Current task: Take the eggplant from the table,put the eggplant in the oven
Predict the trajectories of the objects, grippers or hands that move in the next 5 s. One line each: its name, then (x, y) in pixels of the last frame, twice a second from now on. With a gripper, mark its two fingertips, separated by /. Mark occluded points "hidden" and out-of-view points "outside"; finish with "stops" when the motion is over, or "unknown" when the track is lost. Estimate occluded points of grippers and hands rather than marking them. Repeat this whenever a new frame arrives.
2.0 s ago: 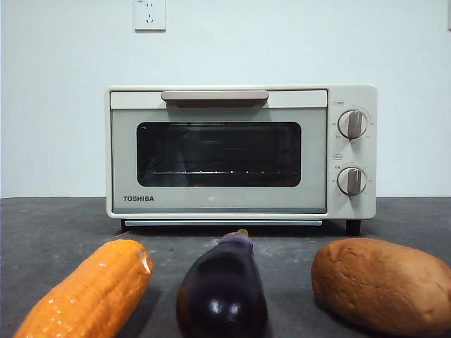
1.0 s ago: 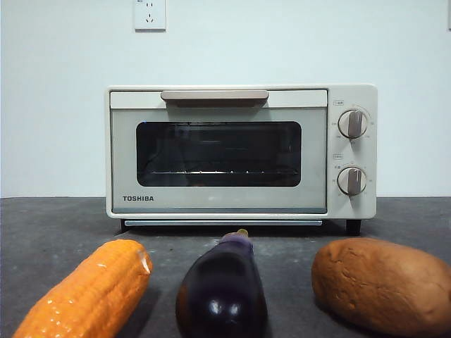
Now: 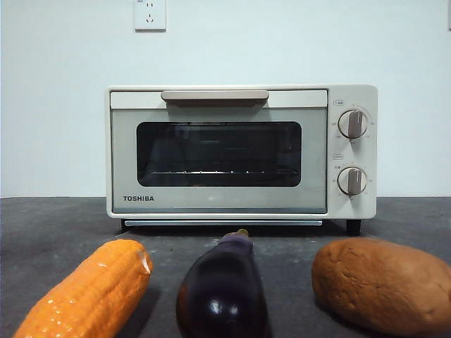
purple eggplant: (223, 286) (223, 286) (223, 286) (223, 286) (223, 286) (280, 155) hidden hidden hidden hidden (299, 117)
oven door with glass window: (218, 151) (218, 151) (218, 151) (218, 151) (218, 151) (218, 151) (218, 151) (218, 153) (213, 175) (210, 230) (210, 230)
left gripper: outside (17, 64)/(21, 58) (22, 66)/(26, 61) (23, 68)/(28, 62) (23, 68)/(27, 63) (43, 62)/(48, 56) (169, 59)/(173, 54) (204, 95)/(209, 92) (201, 117)/(207, 114) (157, 97)/(164, 94) (40, 141)/(47, 137)
right gripper: outside outside (265, 42)/(320, 105) (222, 155)/(292, 186) (194, 266)/(260, 272) (210, 151)/(264, 148) outside outside outside outside (254, 118)/(259, 107)

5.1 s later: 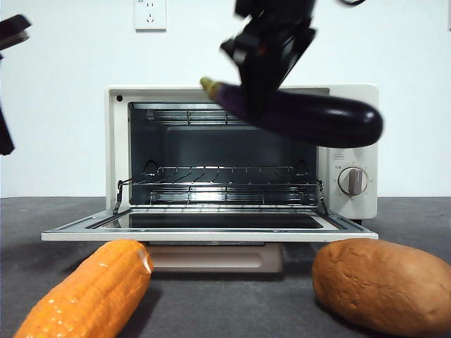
purple eggplant: (299, 117) (248, 152) (246, 158) (248, 160) (249, 161) (249, 161) (249, 161) (249, 158) (249, 149) (248, 149) (247, 155)
oven door with glass window: (210, 230) (210, 230) (210, 230) (210, 230) (210, 230) (210, 230) (210, 230) (212, 223) (216, 186) (219, 151) (220, 151)
left gripper: (6, 154)/(13, 149) (4, 154)/(10, 148) (4, 153)/(10, 147) (12, 156)/(18, 150) (39, 226)/(47, 220) (50, 264)/(58, 258) (63, 262)/(69, 256) (69, 245)/(75, 238) (87, 212)/(92, 206) (116, 138)/(119, 133) (85, 80)/(89, 75)
right gripper: (254, 118)/(259, 107) (214, 164)/(222, 151) (208, 172)/(216, 158) (188, 152)/(191, 136) (218, 31)/(221, 24) outside outside outside outside outside (379, 34)/(385, 40)

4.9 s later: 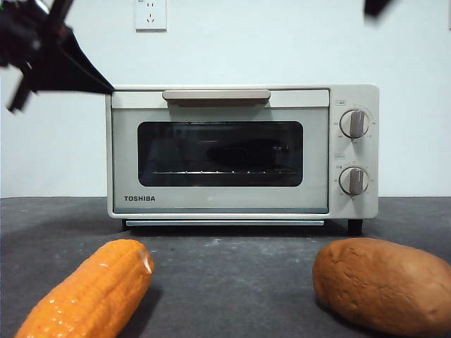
left gripper: (111, 94)/(115, 89) (20, 45)/(25, 40) outside outside outside outside outside outside outside outside outside
right gripper: (366, 14)/(373, 19) (408, 83)/(413, 90) (420, 87)/(424, 94) (420, 87)/(424, 94) (420, 87)/(424, 94) (420, 87)/(424, 94) (420, 87)/(424, 94) (419, 83)/(422, 90) (442, 53)/(446, 59) outside outside

